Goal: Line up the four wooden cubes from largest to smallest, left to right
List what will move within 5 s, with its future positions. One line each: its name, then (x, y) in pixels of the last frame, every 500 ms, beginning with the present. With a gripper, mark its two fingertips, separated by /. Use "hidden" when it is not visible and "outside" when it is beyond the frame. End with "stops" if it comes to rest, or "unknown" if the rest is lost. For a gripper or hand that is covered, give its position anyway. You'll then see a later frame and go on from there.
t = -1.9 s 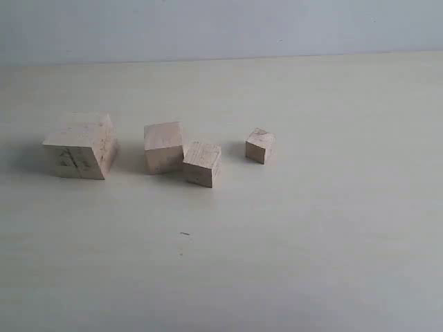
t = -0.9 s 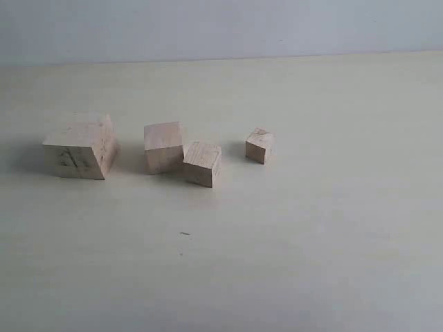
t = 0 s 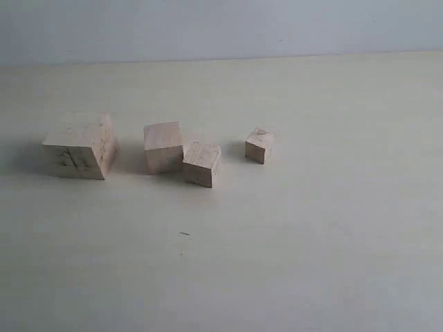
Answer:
largest wooden cube: (81, 145) (81, 145) (81, 145) (81, 145) (81, 145) (78, 147) (71, 136) (71, 218) (85, 208) (92, 204) (93, 203)
robot's right gripper: outside outside (251, 60)/(251, 60) (112, 124)/(145, 97) (71, 144)/(112, 103) (74, 166)/(99, 128) (65, 153)/(89, 113) (68, 242)/(88, 193) (96, 235)/(115, 186) (97, 234)/(115, 186) (74, 166)/(113, 102)

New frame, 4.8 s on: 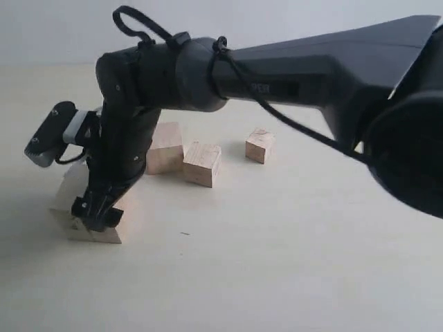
second-largest pinkish wooden cube: (164, 147) (164, 147) (164, 147) (164, 147) (164, 147) (167, 145) (173, 131) (180, 114) (167, 195) (151, 213) (143, 213)
robot's right gripper: (96, 235)/(124, 176) (149, 69)/(212, 34) (173, 122)/(227, 94) (171, 111)/(229, 94) (142, 130)/(201, 119) (147, 149)/(183, 138) (145, 68)/(187, 51) (161, 134)/(193, 99) (162, 228)/(176, 187) (144, 236)/(156, 198) (134, 232)/(144, 195)

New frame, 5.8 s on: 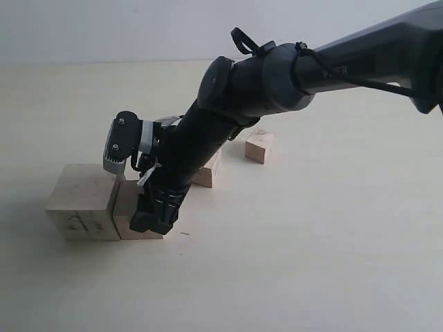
largest wooden cube: (87, 202) (82, 201) (82, 201) (82, 201) (82, 201) (82, 201) (82, 201) (82, 201) (79, 200) stops
second-largest pinkish wooden cube: (141, 210) (136, 207) (136, 207) (136, 207) (136, 207) (136, 207) (136, 207) (135, 207) (132, 206) stops
third-largest striped wooden cube: (202, 164) (202, 164) (202, 164) (202, 164) (208, 157) (217, 145) (206, 179) (181, 211) (173, 213) stops
robot's right gripper: (135, 232)/(142, 195) (126, 229)/(138, 189) (138, 158)/(160, 107) (182, 126)/(218, 81) (189, 175)/(218, 136) (209, 160)/(230, 133) (207, 183)/(228, 150) (187, 236)/(200, 202) (171, 234)/(180, 201) (171, 234)/(180, 200) (158, 209)/(180, 147)

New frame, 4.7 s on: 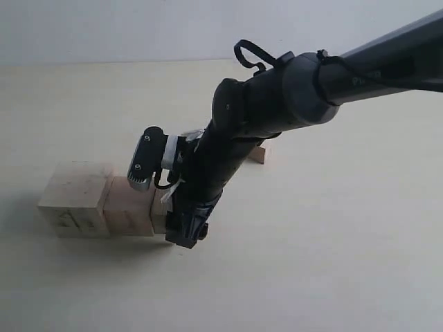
smallest wooden cube: (260, 146) (260, 146) (260, 146) (257, 143) (255, 141) (255, 140) (255, 140) (255, 140) (265, 144) (263, 166) (223, 206)
robot's right gripper: (171, 242)/(183, 195) (180, 149)/(210, 84) (248, 127)/(301, 92) (245, 171)/(283, 140) (271, 110)/(271, 109) (269, 102)/(270, 101) (236, 134)/(272, 127) (237, 146)/(282, 143) (242, 141)/(273, 137) (241, 202)/(247, 174) (210, 235)/(205, 203)

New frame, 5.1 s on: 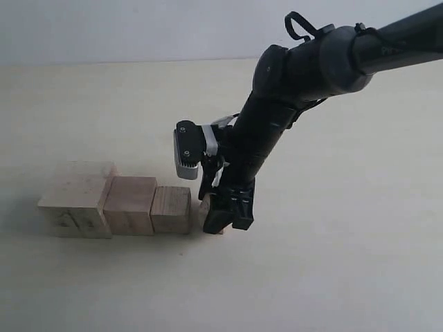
second-largest pinkish wooden cube: (131, 206) (131, 206) (131, 206) (131, 206) (131, 206) (131, 206) (131, 206) (125, 206) (122, 205) stops
third-largest striped wooden cube: (171, 210) (171, 210) (171, 210) (171, 210) (171, 210) (171, 210) (171, 210) (165, 209) (161, 208) stops
smallest wooden cube: (215, 214) (212, 209) (212, 207) (213, 206) (213, 206) (211, 207) (209, 207) (199, 203) (195, 201) stops
robot's right gripper: (209, 234)/(204, 203) (206, 228)/(203, 196) (205, 220)/(202, 178) (231, 168)/(242, 138) (245, 202)/(245, 202) (218, 200)/(218, 200) (244, 198)/(244, 198) (214, 206)/(214, 206) (252, 128)/(252, 127) (386, 146)/(386, 146) (433, 184)/(433, 183)

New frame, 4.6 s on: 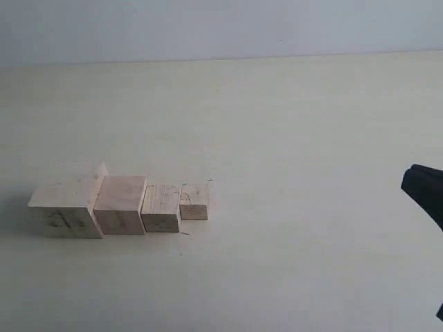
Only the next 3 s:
robot's right gripper: (406, 180)/(407, 179) (433, 184)/(434, 183) outside outside stops

